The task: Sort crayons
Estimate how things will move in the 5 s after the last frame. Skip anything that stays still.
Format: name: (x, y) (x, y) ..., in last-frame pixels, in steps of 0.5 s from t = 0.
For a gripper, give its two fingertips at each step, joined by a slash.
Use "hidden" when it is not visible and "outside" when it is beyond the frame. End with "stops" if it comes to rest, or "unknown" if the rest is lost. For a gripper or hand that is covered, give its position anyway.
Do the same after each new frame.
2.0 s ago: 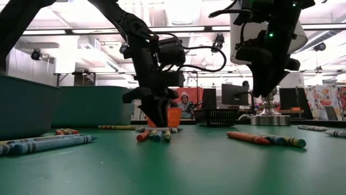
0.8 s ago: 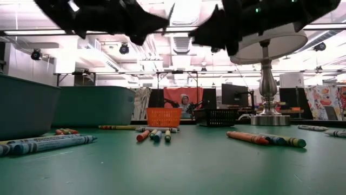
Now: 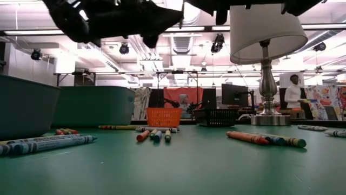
gray crayon: (182, 12) (191, 16) (202, 46) (215, 86) hidden hidden hidden hidden hidden hidden hidden
robot's left gripper: (181, 14)/(181, 14) (188, 13)/(188, 12) (174, 34)/(176, 28) (163, 30)/(165, 25) (165, 41)/(167, 36) (156, 55)/(157, 50) (141, 62)/(140, 57) (136, 63)/(133, 52) (148, 98)/(150, 92) (150, 94)/(160, 88) (137, 111)/(148, 108)
robot's right gripper: outside (183, 0)/(183, 1) (198, 47)/(198, 47) (209, 87)/(210, 87) (203, 85)/(209, 87) (192, 70)/(195, 74) (206, 71)/(208, 75) (214, 69)/(215, 75) (212, 55)/(212, 60) (216, 57)/(216, 62) (224, 65)/(224, 69)

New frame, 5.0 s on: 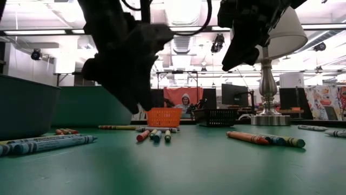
blue crayon: (43, 142) (43, 142) (43, 142) (43, 142) (43, 142) (58, 129) (118, 67) (145, 5) (142, 17) (144, 28) (150, 40)
blue crayon: (53, 144) (53, 144) (53, 144) (53, 144) (52, 144) (46, 142) (42, 141) stops
teal plastic bin: (16, 107) (16, 107) (14, 107) (11, 107) stops
robot's left gripper: (137, 111)/(148, 108) (118, 116)/(128, 112) (93, 125)/(101, 124) (87, 144)/(94, 146) (90, 142)/(93, 143) (101, 134)/(101, 134) (147, 55)/(147, 55) outside (150, 4)/(150, 4) (147, 6)/(147, 6) (147, 7)/(148, 5)
robot's right gripper: (224, 65)/(224, 69) (224, 65)/(224, 69) (224, 65)/(224, 69) (223, 65)/(223, 69) (223, 65)/(223, 70) (223, 66)/(223, 70) (222, 65)/(221, 69) (183, 21)/(183, 26) (148, 22)/(150, 25) (127, 18)/(129, 22) (132, 27)/(133, 28)

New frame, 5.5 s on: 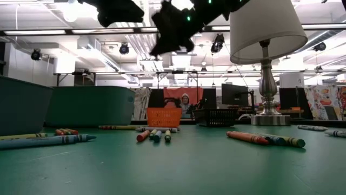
blue crayon: (157, 52) (170, 97) (165, 115) hidden hidden hidden hidden hidden hidden hidden hidden
white crayon: (312, 128) (312, 128) (312, 128) (312, 128) (312, 128) (312, 128) (312, 128) (312, 128) (312, 128) (312, 128) (297, 127)
robot's left gripper: (141, 20)/(143, 15) (137, 23)/(138, 19) (138, 29)/(140, 25) (141, 42)/(142, 39) (140, 42)/(142, 40) (140, 42)/(142, 40) (140, 42)/(142, 40) (140, 42)/(142, 40) (145, 34)/(147, 33) (146, 32)/(148, 31) (149, 28)/(151, 26)
robot's right gripper: (153, 55)/(153, 56) (167, 98)/(168, 98) (165, 91)/(170, 92) (198, 77)/(202, 78) (268, 86)/(273, 87) (307, 113)/(313, 111) (304, 126)/(309, 123) (304, 129)/(309, 126) (304, 129)/(309, 126) (303, 131)/(308, 127) (287, 126)/(293, 123)

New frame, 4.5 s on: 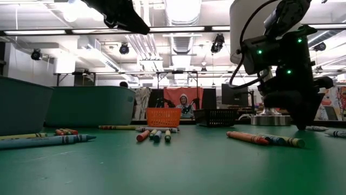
white crayon: (312, 128) (297, 127) (290, 128) (280, 127) (200, 66) (168, 11) (161, 7) (158, 15) (150, 25) (126, 46) (63, 56)
robot's left gripper: (146, 32)/(148, 31) (149, 28)/(151, 26) (149, 28)/(151, 26) (154, 22)/(155, 19) (156, 12)/(155, 4) (164, 11)/(163, 3) (174, 12)/(174, 6) (167, 18)/(167, 18) (156, 33)/(156, 33) (130, 55)/(130, 55) (57, 67)/(57, 67)
robot's right gripper: (303, 131)/(308, 127) (287, 126)/(293, 123) (277, 131)/(283, 129) (269, 132)/(269, 132) (191, 60)/(191, 60) (167, 3)/(167, 3) outside (157, 9)/(158, 10) (157, 25)/(160, 31) (158, 47)/(163, 50) (166, 58)/(170, 60)

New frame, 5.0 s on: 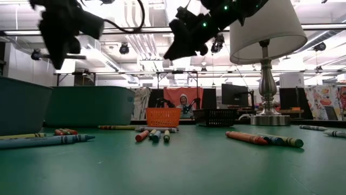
white crayon: (63, 56) (1, 70) hidden hidden hidden hidden hidden hidden hidden hidden hidden
robot's left gripper: (57, 67)/(57, 67) outside outside outside outside (56, 59)/(52, 57) (116, 38)/(113, 37) (116, 81)/(114, 81) (103, 115)/(100, 115) (91, 119)/(88, 119) (93, 119)/(84, 119)
robot's right gripper: (166, 58)/(170, 60) (172, 73)/(177, 73) (177, 75)/(182, 76) (201, 91)/(205, 92) (231, 101)/(235, 100) (277, 102)/(280, 98) (191, 89)/(193, 91) (178, 79)/(180, 81) (187, 88)/(188, 90) stops

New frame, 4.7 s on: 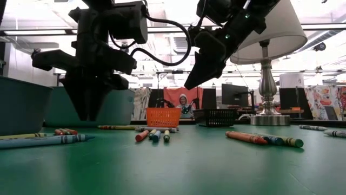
yellow crayon: (14, 138) (14, 138) (14, 138) (14, 138) (14, 138) (17, 138) (21, 139) stops
robot's left gripper: (92, 119)/(85, 119) (92, 120)/(83, 120) (84, 123)/(74, 123) (82, 127)/(72, 127) (84, 128)/(74, 128) (102, 123)/(93, 126) (105, 117)/(99, 119) (109, 100)/(104, 102) (119, 88)/(115, 89) (122, 71)/(119, 70) (125, 70)/(123, 68)
robot's right gripper: (186, 87)/(187, 88) (185, 86)/(186, 88) (185, 86)/(186, 88) (185, 86)/(186, 88) (185, 86)/(186, 88) (185, 87)/(186, 88) (184, 85)/(185, 87) (183, 84)/(184, 86) (171, 59)/(174, 63) (178, 39)/(180, 47) (208, 51)/(213, 59)

